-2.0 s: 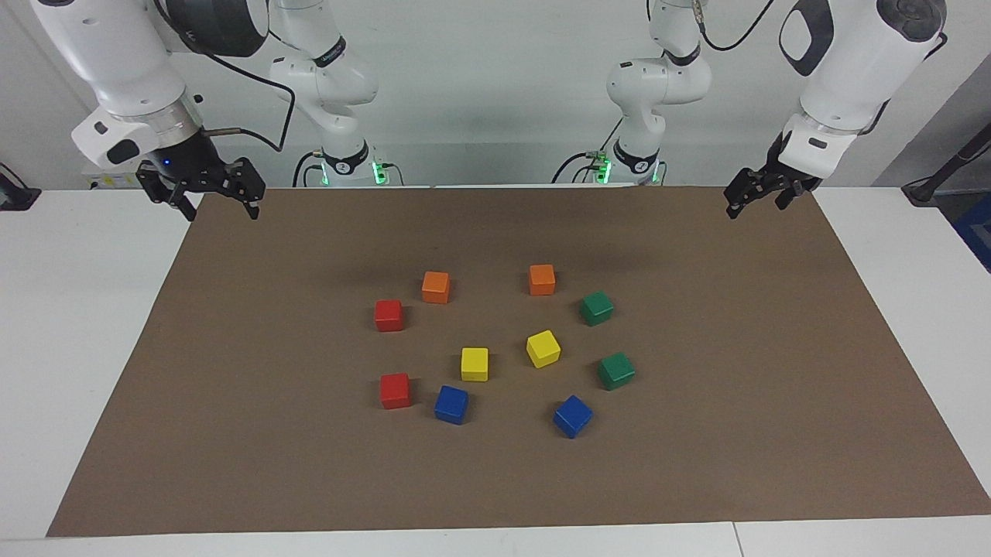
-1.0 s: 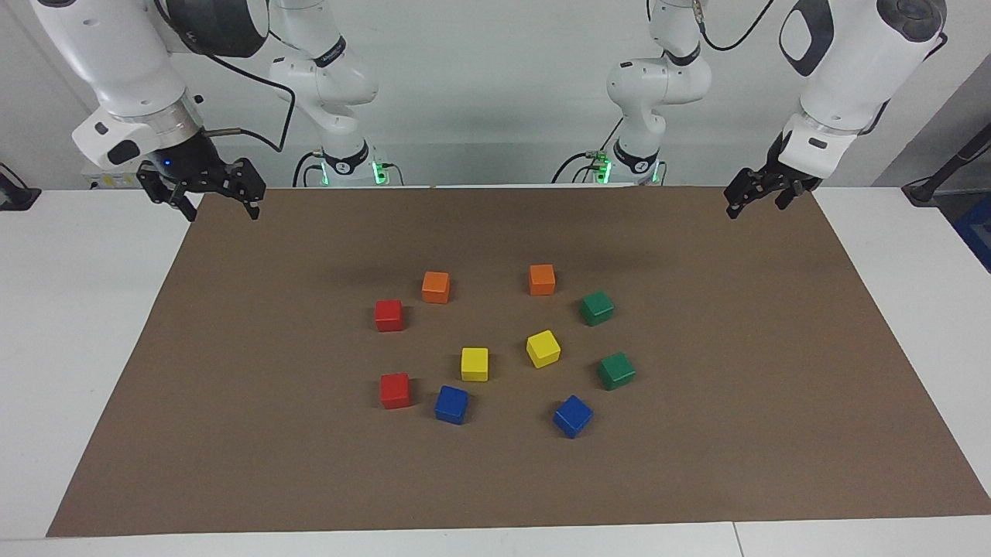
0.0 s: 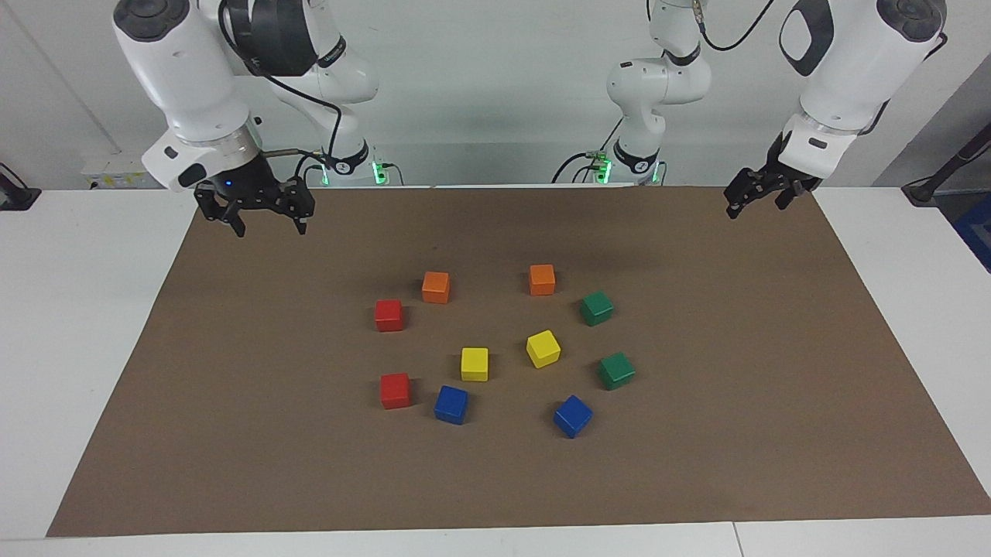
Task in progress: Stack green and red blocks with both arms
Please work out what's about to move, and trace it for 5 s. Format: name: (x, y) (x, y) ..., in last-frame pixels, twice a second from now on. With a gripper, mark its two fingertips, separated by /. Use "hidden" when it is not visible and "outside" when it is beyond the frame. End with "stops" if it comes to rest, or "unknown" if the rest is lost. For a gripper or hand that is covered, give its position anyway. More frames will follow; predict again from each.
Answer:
robot's left gripper: (735, 214)/(779, 205) (735, 214)/(779, 205) (735, 214)/(779, 205) (734, 213)/(779, 204) (730, 226)/(774, 216) (659, 263)/(702, 253) (621, 296)/(661, 284) (606, 308)/(641, 289) (596, 320)/(630, 302) (589, 316)/(625, 303) (583, 318)/(618, 305)
robot's right gripper: (245, 233)/(301, 231) (292, 256)/(345, 255) (324, 279)/(373, 276) (338, 289)/(385, 285) (349, 299)/(394, 296) (355, 308)/(399, 305) (363, 312)/(407, 309) stops

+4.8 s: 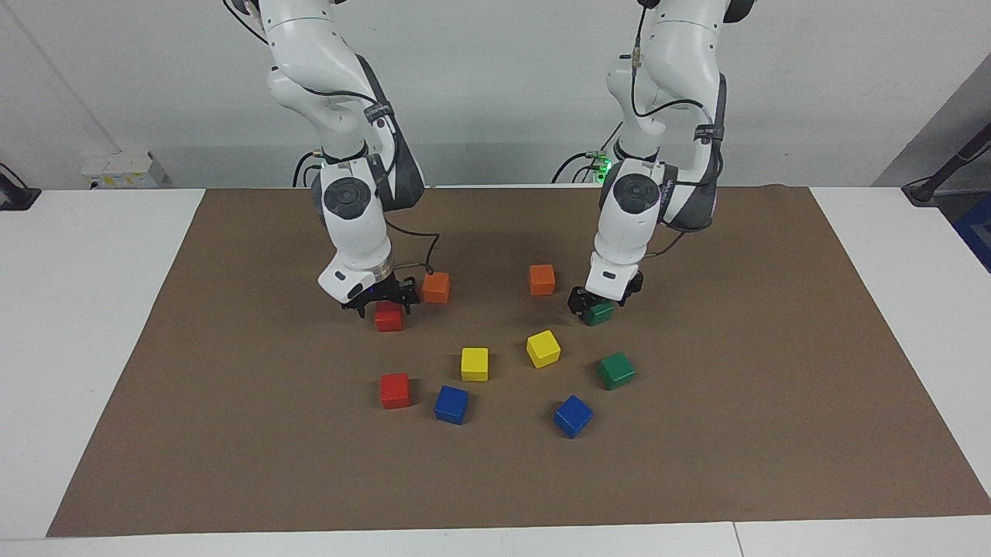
red block: (389, 316) (388, 316) (386, 316) (366, 326) (290, 337) (267, 337) (272, 343) stops
green block: (596, 308) (596, 308) (597, 308) (615, 311) (699, 320) (721, 326) stops
robot's left gripper: (583, 318)/(619, 304) (582, 317)/(617, 304) (577, 315)/(610, 303) (597, 315)/(617, 307) (688, 322)/(712, 318) (715, 329)/(739, 326) (714, 330)/(738, 329) (712, 330)/(735, 328) (711, 332)/(734, 330) (706, 330)/(745, 328) (714, 338)/(755, 335)
robot's right gripper: (364, 315)/(406, 312) (365, 315)/(406, 312) (371, 316)/(401, 314) (358, 324)/(383, 323) (275, 336)/(301, 336) (255, 339)/(281, 337) (262, 342)/(287, 339) (250, 342)/(292, 337) (249, 346)/(299, 339) (333, 362)/(383, 354) (366, 380)/(413, 372)

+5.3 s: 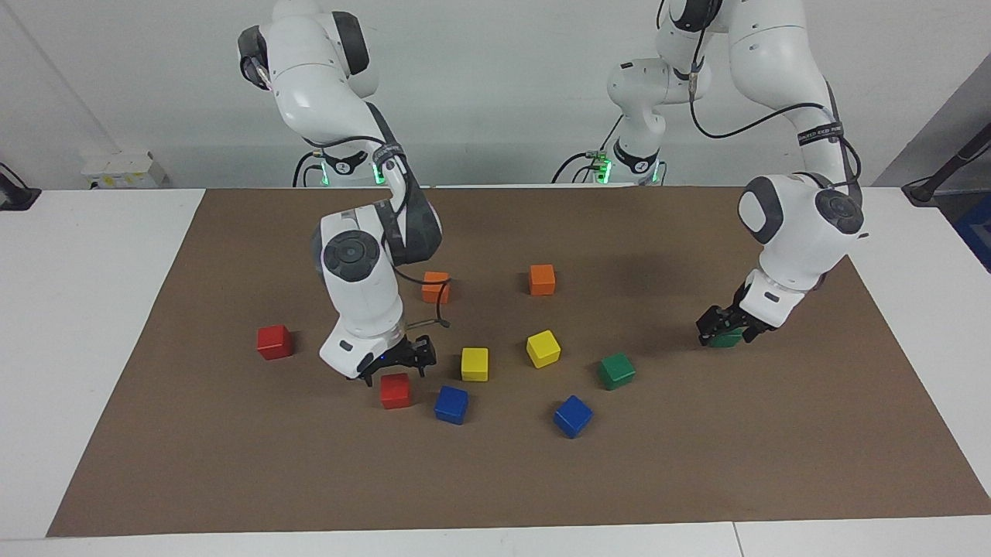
red block: (395, 390) (395, 390) (395, 390) (395, 390) (372, 387) (278, 366) (267, 335) (252, 331) (265, 331) stops
green block: (616, 370) (616, 370) (616, 370) (616, 370) (616, 370) (616, 370) (619, 370) (630, 366) (736, 330) (747, 328) (743, 324)
robot's left gripper: (692, 346)/(731, 341) (631, 362)/(672, 354) (616, 368)/(658, 357) (615, 377)/(652, 361) (605, 378)/(641, 360) (599, 376)/(635, 360) (604, 375)/(630, 363) (622, 367)/(644, 357) (716, 331)/(742, 326) (730, 327)/(756, 325) (725, 323)/(750, 322)
robot's right gripper: (370, 383)/(418, 376) (366, 384)/(414, 381) (370, 388)/(416, 385) (373, 391)/(414, 388) (369, 387)/(396, 386) (265, 362)/(296, 360) (256, 334)/(285, 331) (241, 334)/(270, 329) (253, 333)/(281, 326) stops

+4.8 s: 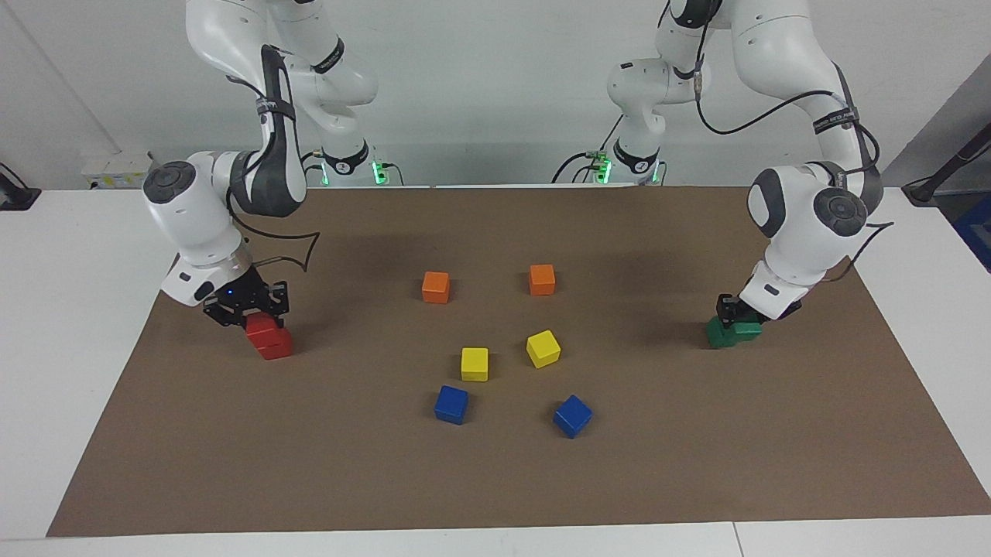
robot's left gripper: (728, 325)/(754, 324) (727, 322)/(752, 321) (727, 321)/(752, 320) (727, 320)/(751, 319) (726, 320)/(751, 319) (725, 319)/(750, 319) (713, 317)/(754, 316) (725, 319)/(768, 318) (749, 266)/(797, 265) (754, 225)/(804, 223) (751, 225)/(801, 224)

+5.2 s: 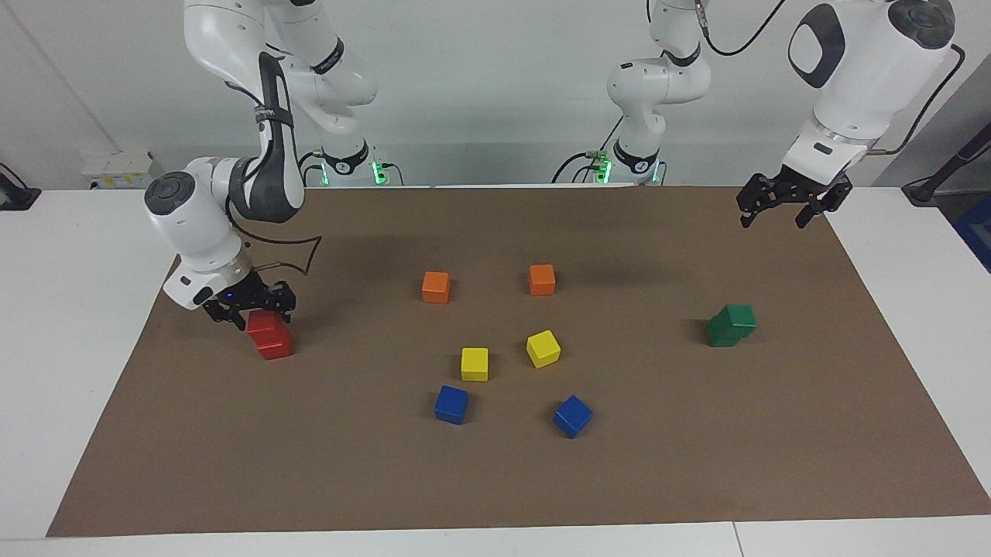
robot's right gripper: (245, 327)/(286, 320) (230, 320)/(279, 314) (214, 288)/(269, 280) (211, 263)/(270, 253) (203, 235)/(263, 226) (199, 229)/(259, 222) (193, 217)/(252, 212) stops

